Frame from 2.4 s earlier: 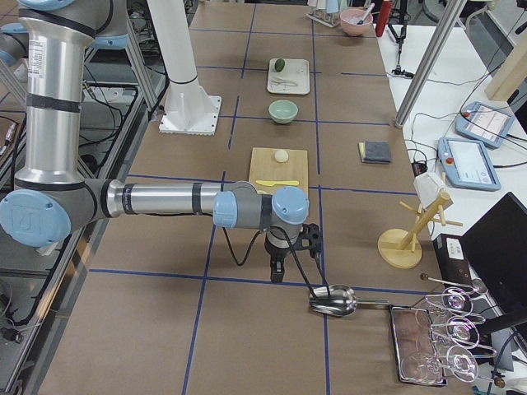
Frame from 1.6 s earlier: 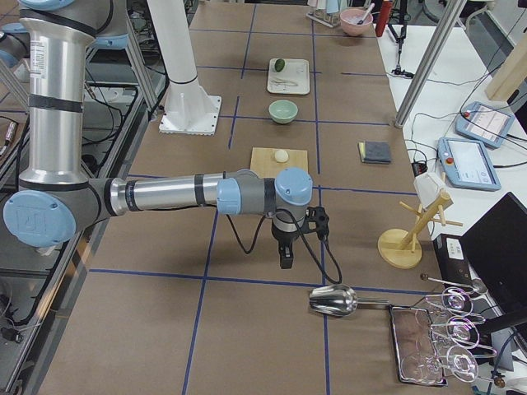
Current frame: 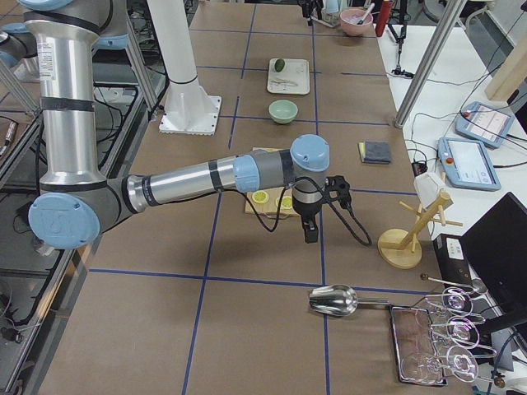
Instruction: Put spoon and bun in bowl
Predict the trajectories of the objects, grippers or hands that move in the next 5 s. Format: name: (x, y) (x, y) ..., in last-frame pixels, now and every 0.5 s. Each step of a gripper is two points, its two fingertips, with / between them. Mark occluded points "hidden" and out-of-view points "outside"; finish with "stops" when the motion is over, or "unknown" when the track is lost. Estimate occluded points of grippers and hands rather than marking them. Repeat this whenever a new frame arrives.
white spoon: (283, 81) (283, 81) (283, 81) (283, 81) (283, 81) (283, 81) (287, 83) (287, 93) (287, 104) (289, 108) (291, 109)
robot's left gripper: (319, 21)/(310, 26) (305, 51)/(299, 58) (293, 72)/(290, 80) (291, 76)/(288, 84) (290, 80)/(288, 85) (289, 82)/(289, 84) (293, 83)/(293, 85) (295, 89)/(297, 91) (290, 103)/(291, 105) (287, 104)/(289, 106) (284, 82)/(287, 92)

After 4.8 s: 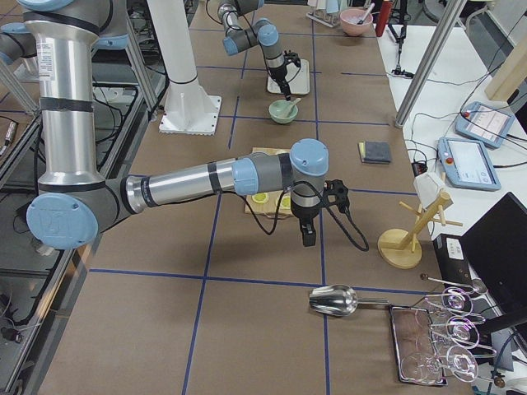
round white bun: hidden hidden hidden (281, 156) (281, 156) (281, 156) (283, 150) (286, 138) (286, 115) (284, 106) (280, 109)
robot's left gripper: (283, 92)/(288, 100) (297, 63)/(294, 72) (317, 24)/(312, 32) (311, 4)/(306, 10) (303, 0)/(299, 7) stops
robot's right gripper: (301, 217)/(307, 243) (303, 212)/(311, 237) (303, 188)/(312, 212) (293, 152)/(297, 172) (279, 145)/(281, 162) (281, 145)/(283, 158) (283, 150)/(283, 157) (288, 133)/(288, 135) (287, 101)/(287, 102) (288, 101)/(287, 107) (292, 94)/(291, 106)

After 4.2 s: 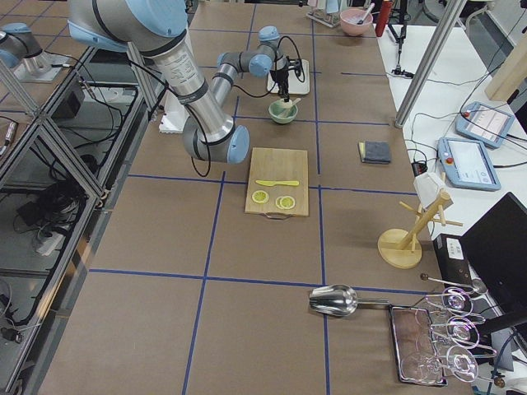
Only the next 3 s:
round white bun: (286, 104) (282, 107) (278, 111) stops
robot's left gripper: (303, 0)/(299, 7) (303, 0)/(299, 7) outside/(298, 6) outside/(296, 3) outside stops
robot's right gripper: (287, 101)/(287, 102) (288, 99)/(286, 109) (301, 100)/(302, 113) (320, 149)/(328, 165) (304, 220)/(311, 244) (294, 236)/(297, 263) (294, 236)/(297, 262)

